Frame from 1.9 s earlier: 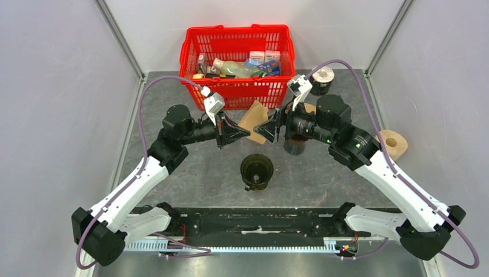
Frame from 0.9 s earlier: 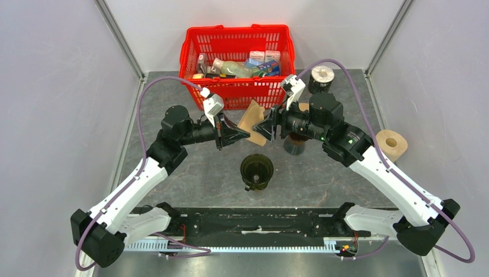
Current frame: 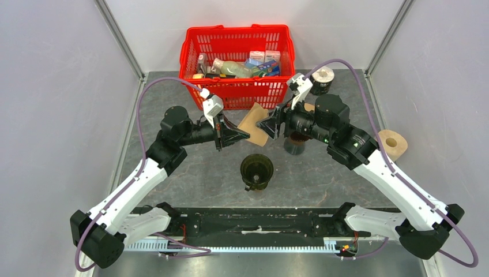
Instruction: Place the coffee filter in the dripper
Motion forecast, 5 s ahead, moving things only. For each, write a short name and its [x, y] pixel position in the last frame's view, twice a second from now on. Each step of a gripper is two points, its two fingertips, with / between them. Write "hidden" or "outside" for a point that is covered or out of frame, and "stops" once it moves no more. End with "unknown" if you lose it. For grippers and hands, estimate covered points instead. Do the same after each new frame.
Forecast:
robot's right gripper: [257, 123]/[269, 114] [256, 125]/[268, 115] [255, 127]/[266, 117] [253, 127]/[263, 119] [261, 118]/[261, 118] [248, 126]/[248, 126] [243, 129]/[243, 128] [263, 125]/[279, 111] [252, 133]/[266, 120] stops

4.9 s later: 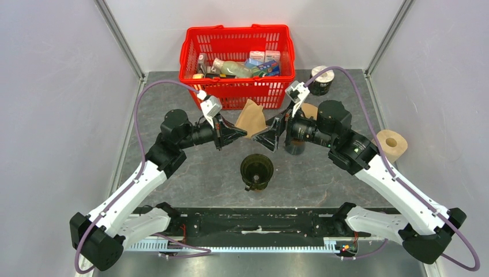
brown paper coffee filter: [251, 119] [252, 123] [253, 127] [254, 130] [254, 130] [254, 130] [254, 130] [254, 131] [253, 131] [253, 135] [254, 139]
robot's left gripper: [247, 132]/[247, 132] [248, 134]/[248, 134] [247, 140]/[247, 140] [248, 140]/[248, 140] [248, 140]/[248, 140] [248, 140]/[248, 140] [248, 140]/[248, 140] [248, 141]/[248, 141] [248, 141]/[248, 141] [248, 142]/[248, 142] [248, 146]/[248, 146]
robot's right gripper: [253, 136]/[265, 122] [256, 127]/[273, 117] [274, 122]/[295, 113] [267, 130]/[286, 119] [269, 123]/[288, 113] [268, 122]/[288, 112] [269, 122]/[288, 112] [270, 122]/[289, 111] [265, 125]/[284, 113] [264, 131]/[281, 118] [257, 137]/[271, 122]

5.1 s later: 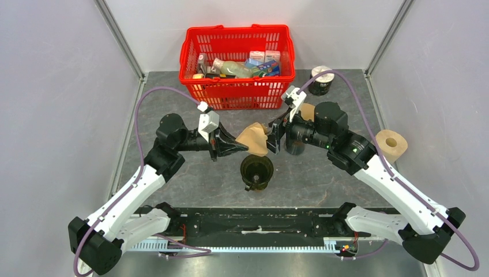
brown paper coffee filter: [254, 139] [255, 146] [255, 139] [272, 106] [281, 102] [278, 101] [274, 102] [270, 105] [265, 106] [262, 108] [263, 112]
robot's left gripper: [248, 147]/[248, 147] [248, 151]/[248, 151] [249, 145]/[249, 152] [236, 103]/[251, 114] [247, 107]/[265, 117] [254, 106]/[272, 117] [251, 104]/[270, 113] [248, 103]/[265, 108] [257, 105]/[261, 106] [252, 104]/[252, 104] [248, 108]/[258, 110]
robot's right gripper: [256, 139]/[268, 124] [254, 147]/[258, 136] [254, 138]/[254, 138] [274, 101]/[274, 101] [282, 99]/[282, 99] [278, 101]/[278, 101] [273, 103]/[273, 103] [268, 106]/[268, 106] [267, 105]/[267, 105] [273, 110]/[273, 110] [270, 113]/[270, 113]

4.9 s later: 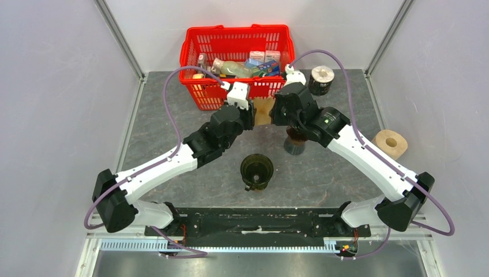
brown paper coffee filter: [263, 111] [260, 122] [261, 144] [261, 163] [256, 166] [257, 165] [258, 165] [258, 167] stops
robot's left gripper: [248, 107]/[255, 108] [243, 115]/[259, 128] [219, 109]/[240, 112] [203, 109]/[224, 107] stops
robot's right gripper: [271, 112]/[271, 112] [272, 123]/[272, 123] [271, 149]/[271, 149] [271, 164]/[271, 164] [266, 169]/[270, 168] [268, 167]/[276, 162] [266, 158]/[271, 155] [256, 169]/[258, 167] [259, 173]/[261, 171] [256, 178]/[259, 174] [256, 178]/[259, 174]

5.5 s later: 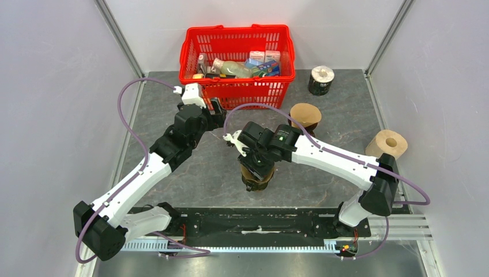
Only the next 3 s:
robot's right gripper: [255, 178]/[258, 174] [255, 178]/[258, 174] [255, 177]/[257, 175] [255, 174]/[255, 173] [266, 144]/[277, 137] [339, 122]/[364, 133] [347, 130]/[369, 144]

